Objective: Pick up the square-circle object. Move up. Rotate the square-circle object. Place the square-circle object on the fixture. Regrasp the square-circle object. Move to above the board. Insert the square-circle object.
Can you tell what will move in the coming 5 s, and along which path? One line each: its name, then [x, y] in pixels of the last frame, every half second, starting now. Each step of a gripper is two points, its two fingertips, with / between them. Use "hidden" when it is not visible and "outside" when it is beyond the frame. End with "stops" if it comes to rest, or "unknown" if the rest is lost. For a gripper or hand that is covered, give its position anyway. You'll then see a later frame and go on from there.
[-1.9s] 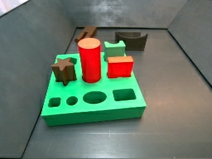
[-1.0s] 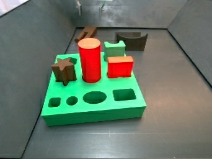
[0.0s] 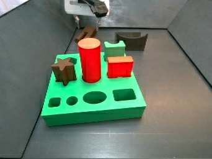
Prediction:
brown two-pronged square-circle piece: [86, 34] [86, 34] [85, 34] [84, 33] [84, 31] [84, 26] [88, 22] [90, 20] [87, 20] [85, 19] [85, 18]
gripper: [97, 30]/[81, 29] [97, 33]/[82, 31] [92, 33]/[85, 32] [91, 33]/[84, 32] [92, 31]/[85, 30] [91, 24]/[84, 24] [96, 21]/[89, 21] [99, 18]/[91, 18] [98, 19]/[92, 18] [97, 20]/[93, 18] [96, 20]/[94, 17]

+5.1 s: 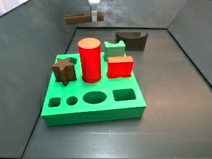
brown two-pronged square-circle piece: [84, 18] [86, 17] [87, 16] [90, 16] [93, 16] [94, 15] [94, 21] [94, 29] [94, 35] stops
gripper: [95, 20]/[94, 17] [94, 20]/[96, 17] [92, 20]/[97, 17] [91, 20]/[98, 18] [91, 19]/[99, 18] [91, 19]/[99, 18] [90, 24]/[99, 24] [91, 34]/[99, 34] [88, 40]/[103, 40] [87, 33]/[104, 33] [86, 23]/[105, 22]

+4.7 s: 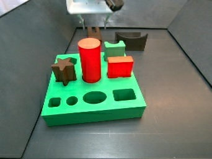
gripper: [86, 29]/[105, 28] [85, 19]/[104, 17] [86, 23]/[104, 19] [88, 24]/[102, 19] [90, 24]/[99, 18] [94, 25]/[96, 18] [97, 24]/[93, 18] [100, 24]/[90, 19] [103, 23]/[88, 20] [104, 22]/[86, 21] [104, 21]/[85, 22]

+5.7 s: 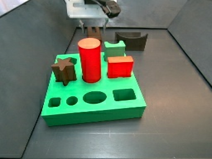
brown two-pronged square-circle piece: [94, 35] [95, 35] [94, 32] [94, 24] [94, 16] [92, 5] [91, 0] hidden hidden hidden [131, 3]
gripper: [104, 34]/[86, 34] [104, 41]/[87, 41] [99, 37]/[91, 37] [99, 29]/[91, 29] [99, 20]/[91, 20] [99, 7]/[90, 8] outside outside outside [128, 2]/[117, 2] [139, 7]/[128, 7]

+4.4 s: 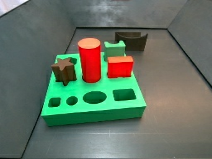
brown two-pronged square-circle piece: hidden [131, 3] [131, 5] [132, 8] [133, 13] [132, 27] [132, 35] stops
gripper: outside [137, 7]/[126, 7] [142, 7]/[131, 7] [142, 7]/[131, 6] [140, 18]/[130, 17] [138, 34]/[128, 33] [147, 26]/[124, 26] [151, 6]/[126, 6] [140, 6]/[115, 5] [125, 5]/[99, 4] [114, 27]/[91, 24]

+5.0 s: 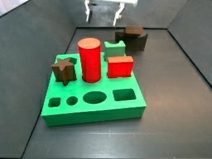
brown two-pronged square-circle piece: [132, 35] [132, 35] [132, 35] [132, 35] [132, 35] [132, 35] [132, 35] [132, 35] [132, 30] [135, 22] [140, 12]
gripper: [114, 27]/[91, 24] [112, 37]/[94, 30] [110, 38]/[98, 27] [108, 39]/[102, 25] [105, 40]/[105, 23] [112, 39]/[112, 22] [121, 40]/[120, 23] [128, 40]/[127, 23] [133, 40]/[132, 23] [137, 25]/[136, 17] [144, 10]/[143, 2]

